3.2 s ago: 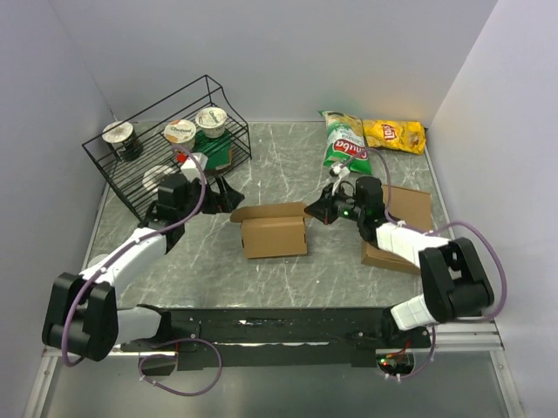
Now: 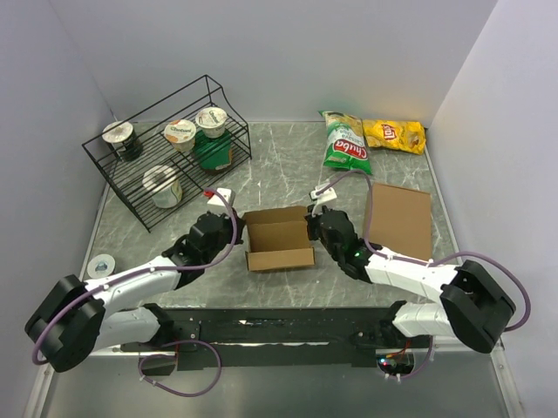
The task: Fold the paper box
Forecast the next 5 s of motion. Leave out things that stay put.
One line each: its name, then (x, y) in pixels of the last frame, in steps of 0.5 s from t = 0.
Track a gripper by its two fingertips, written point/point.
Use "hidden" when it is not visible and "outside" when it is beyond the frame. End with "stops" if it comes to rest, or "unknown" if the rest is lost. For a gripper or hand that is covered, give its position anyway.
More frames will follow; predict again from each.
brown cardboard box: (278, 239) (280, 239) (282, 240) (283, 241) (285, 241) (287, 242) (289, 243) (290, 243) (292, 244) stops
robot's left gripper: (244, 220)/(244, 220) (249, 219)/(249, 219) (254, 224)/(254, 224) (258, 224)/(258, 224) (264, 227)/(264, 227) (272, 221)/(272, 221) stops
robot's right gripper: (307, 215)/(307, 215) (297, 221)/(325, 212) (294, 248)/(313, 223) (289, 273)/(298, 243) (291, 265)/(298, 241) (289, 252)/(295, 235) stops

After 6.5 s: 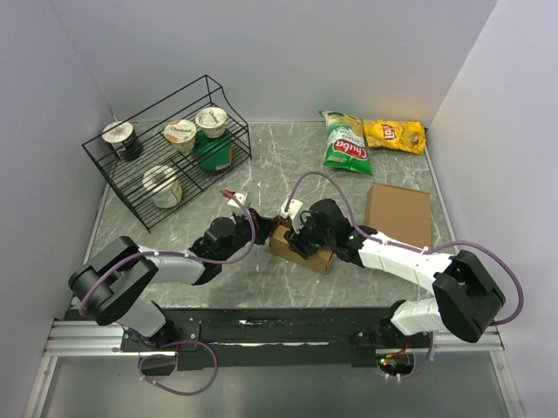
robot's right gripper: (290, 246)/(297, 235) (292, 245)/(299, 234) (292, 245)/(299, 234) (293, 245)/(300, 234) (296, 233)/(314, 211) (326, 236)/(348, 224) (335, 248)/(351, 244) (343, 248)/(349, 247) (343, 244)/(343, 244) (341, 232)/(341, 232) (342, 234)/(342, 234)

